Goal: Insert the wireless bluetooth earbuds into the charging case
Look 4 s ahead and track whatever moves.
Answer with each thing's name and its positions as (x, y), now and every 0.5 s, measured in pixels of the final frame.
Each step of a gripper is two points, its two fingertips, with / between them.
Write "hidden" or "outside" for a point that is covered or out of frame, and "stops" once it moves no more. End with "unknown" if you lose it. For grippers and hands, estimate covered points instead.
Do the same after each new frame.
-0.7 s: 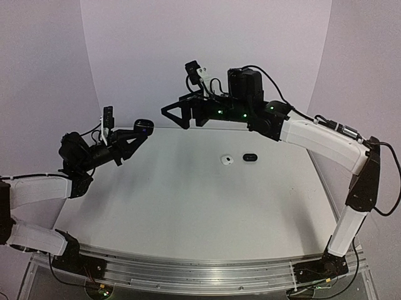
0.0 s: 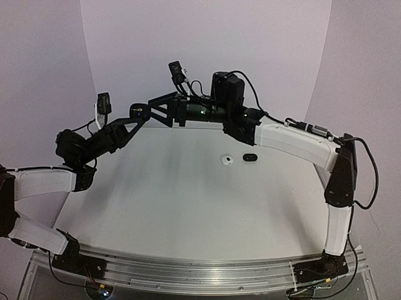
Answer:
black earbud charging case: (140, 112) (139, 112) (139, 112) (181, 120) (199, 160) stops
robot's left gripper: (143, 119)/(142, 120) (144, 119)/(143, 121) (144, 117)/(141, 120) (138, 131)/(146, 131) (137, 139)/(149, 139) (138, 139)/(149, 140) (138, 141)/(149, 141) (138, 141)/(149, 142) (124, 144)/(140, 143)
robot's right gripper: (143, 110)/(149, 105) (144, 112)/(146, 110) (144, 111)/(145, 110) (187, 112)/(189, 112) (202, 161)/(204, 161) (200, 159)/(202, 159) (198, 158)/(203, 161) (198, 153)/(205, 156) (220, 123)/(233, 127)

